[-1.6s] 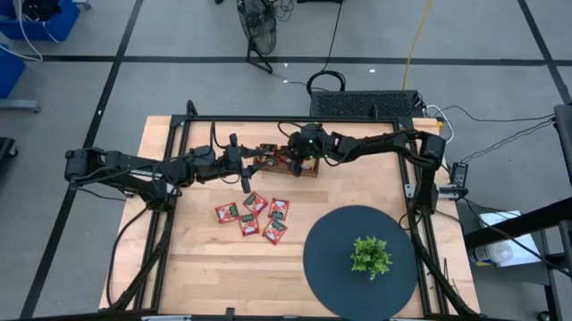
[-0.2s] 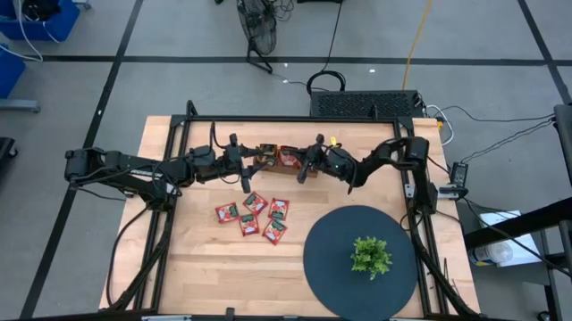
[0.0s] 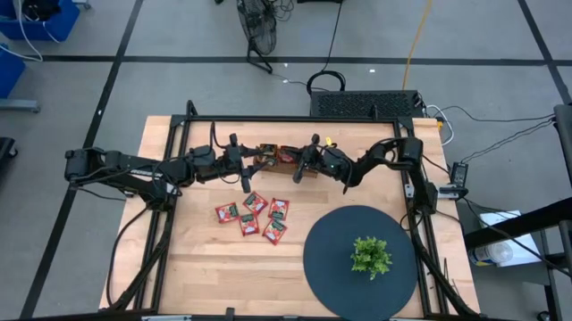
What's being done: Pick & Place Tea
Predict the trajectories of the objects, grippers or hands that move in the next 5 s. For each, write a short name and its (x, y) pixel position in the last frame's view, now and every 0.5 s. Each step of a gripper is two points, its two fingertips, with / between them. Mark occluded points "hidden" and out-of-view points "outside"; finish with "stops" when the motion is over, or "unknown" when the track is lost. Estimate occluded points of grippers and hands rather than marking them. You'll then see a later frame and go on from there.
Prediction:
robot's right gripper: (285, 149)/(285, 149) (288, 148)/(288, 148) (288, 145)/(290, 143) (284, 151)/(289, 145) (287, 159)/(287, 159) (281, 159)/(281, 159) (286, 165)/(286, 165) (284, 158)/(284, 158) (289, 160)/(289, 160) (290, 196)/(290, 196) (284, 210)/(283, 199)

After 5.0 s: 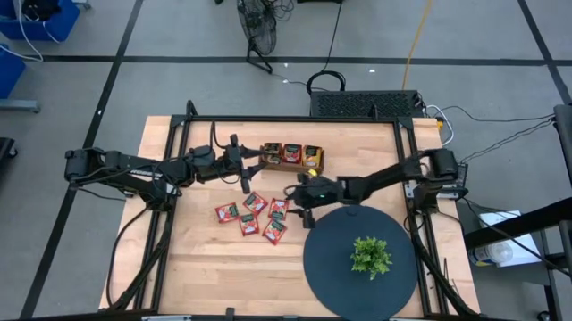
red tea packet: (279, 209) (276, 209) (273, 210) (276, 200) (284, 183) (292, 166) (293, 162) stops
robot's left gripper: (267, 152)/(270, 163) (268, 156)/(270, 165) (267, 156)/(270, 166) (268, 156)/(270, 165) (268, 157)/(270, 165) (268, 158)/(272, 164) (284, 164)/(289, 175) (290, 163)/(293, 174) (287, 161)/(291, 172) (286, 159)/(291, 169) (289, 170)/(289, 171)
robot's right gripper: (285, 210)/(284, 200) (280, 211)/(280, 200) (281, 215)/(281, 205) (281, 208)/(281, 206) (277, 193)/(277, 192) (300, 168)/(300, 168) (299, 162)/(299, 162) (301, 161)/(301, 161) (302, 166)/(302, 166) stops

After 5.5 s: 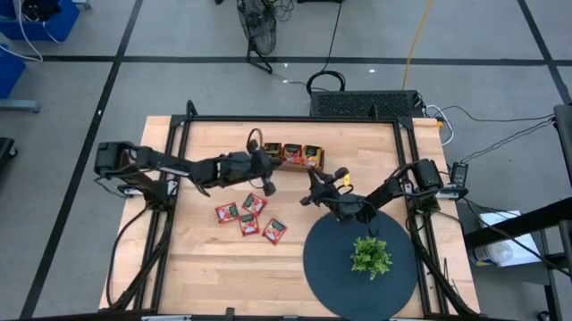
robot's left gripper: (285, 162)/(285, 162) (282, 146)/(282, 146) (283, 155)/(283, 155) (282, 148)/(282, 148) (281, 149)/(281, 149) (282, 143)/(282, 148) (287, 157)/(287, 166) (229, 200)/(232, 207) (220, 207)/(224, 220) stops
robot's right gripper: (308, 168)/(310, 166) (315, 166)/(318, 164) (320, 165)/(323, 163) (320, 165)/(322, 163) (319, 165)/(322, 163) (319, 165)/(322, 163) (322, 166)/(324, 164) (321, 170)/(324, 168) stops

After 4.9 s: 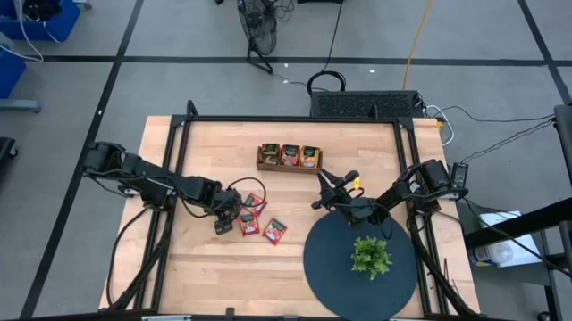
robot's left gripper: (224, 206)/(228, 221) (224, 211)/(225, 217) (277, 176)/(277, 177) (295, 158)/(295, 158) (300, 151)/(300, 151) (293, 151)/(293, 151) (292, 153)/(292, 153) (291, 146)/(292, 147) (291, 141)/(294, 148) (295, 154)/(295, 155) (293, 165)/(293, 165)

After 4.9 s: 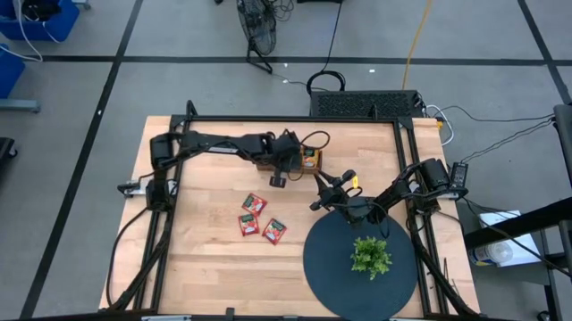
robot's left gripper: (293, 166)/(293, 166) (290, 163)/(290, 163) (288, 166)/(288, 166) (287, 161)/(287, 162) (287, 159)/(287, 161) (291, 156)/(291, 157) (261, 176)/(263, 182) (255, 192)/(266, 205) (255, 201)/(266, 214) (253, 204)/(260, 212) (259, 205)/(259, 206)

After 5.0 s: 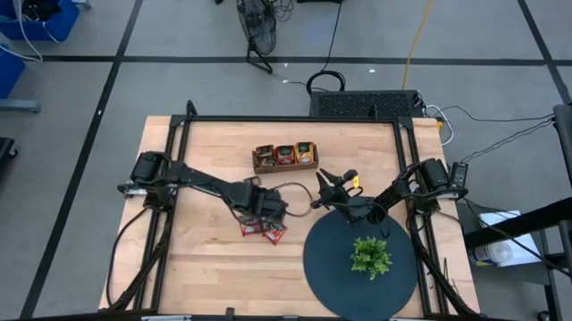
robot's left gripper: (261, 203)/(261, 205) (289, 172)/(288, 174) (293, 157)/(293, 159) (288, 158)/(288, 161) (291, 162)/(291, 165) (286, 159)/(287, 166) (289, 157)/(290, 170) (289, 152)/(289, 165) (291, 167)/(291, 167) (288, 172)/(288, 173) (285, 174)/(285, 174)

